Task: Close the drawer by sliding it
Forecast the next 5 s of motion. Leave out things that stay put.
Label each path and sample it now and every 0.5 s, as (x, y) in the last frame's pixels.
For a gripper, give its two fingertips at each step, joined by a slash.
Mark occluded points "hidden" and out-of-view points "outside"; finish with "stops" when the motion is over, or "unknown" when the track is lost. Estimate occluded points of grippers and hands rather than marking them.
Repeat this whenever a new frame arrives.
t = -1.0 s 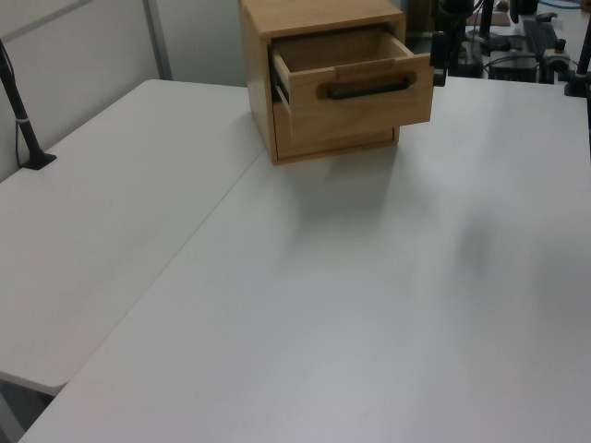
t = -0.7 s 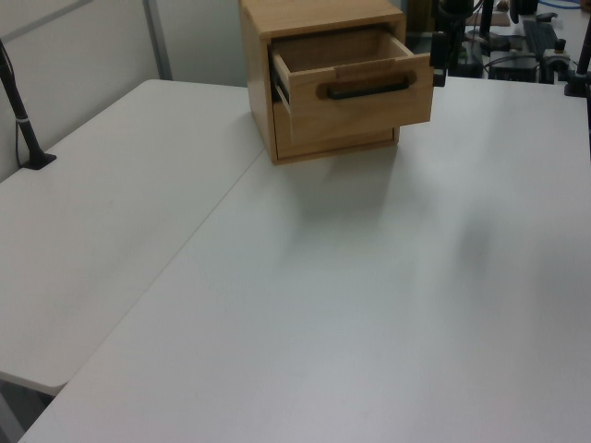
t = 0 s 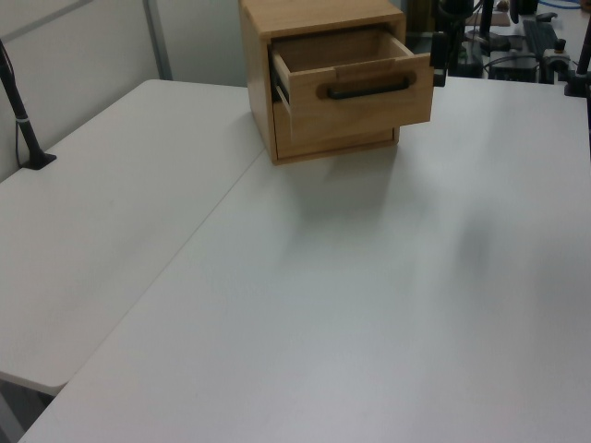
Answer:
wooden drawer with black handle: (353, 87) (353, 87) (353, 87) (353, 87) (353, 87) (353, 87) (353, 87) (353, 87) (352, 85) (341, 70) (334, 60)
gripper: (450, 71)/(439, 87) (450, 71)/(439, 87) (451, 69)/(439, 86) (451, 69)/(439, 85) (452, 68)/(440, 84) (447, 80)/(444, 84) (428, 86)/(428, 86) (365, 122)/(365, 123) (356, 115)/(356, 115) (355, 92)/(354, 91) (351, 69)/(351, 69)

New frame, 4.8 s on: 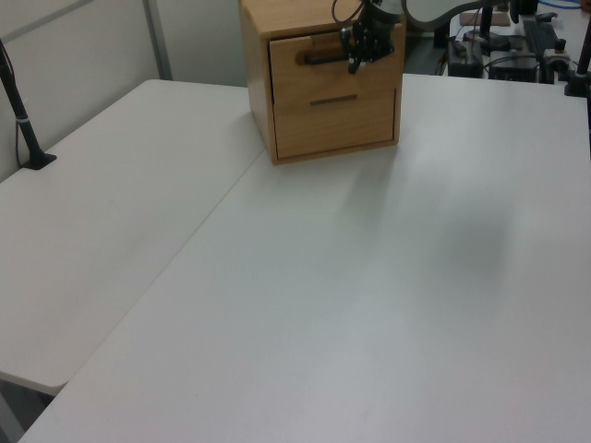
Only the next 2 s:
gripper: (351, 72)/(351, 72) (349, 69)/(349, 69) (343, 78)/(342, 78) (381, 124)/(381, 124) (430, 81)/(430, 83)

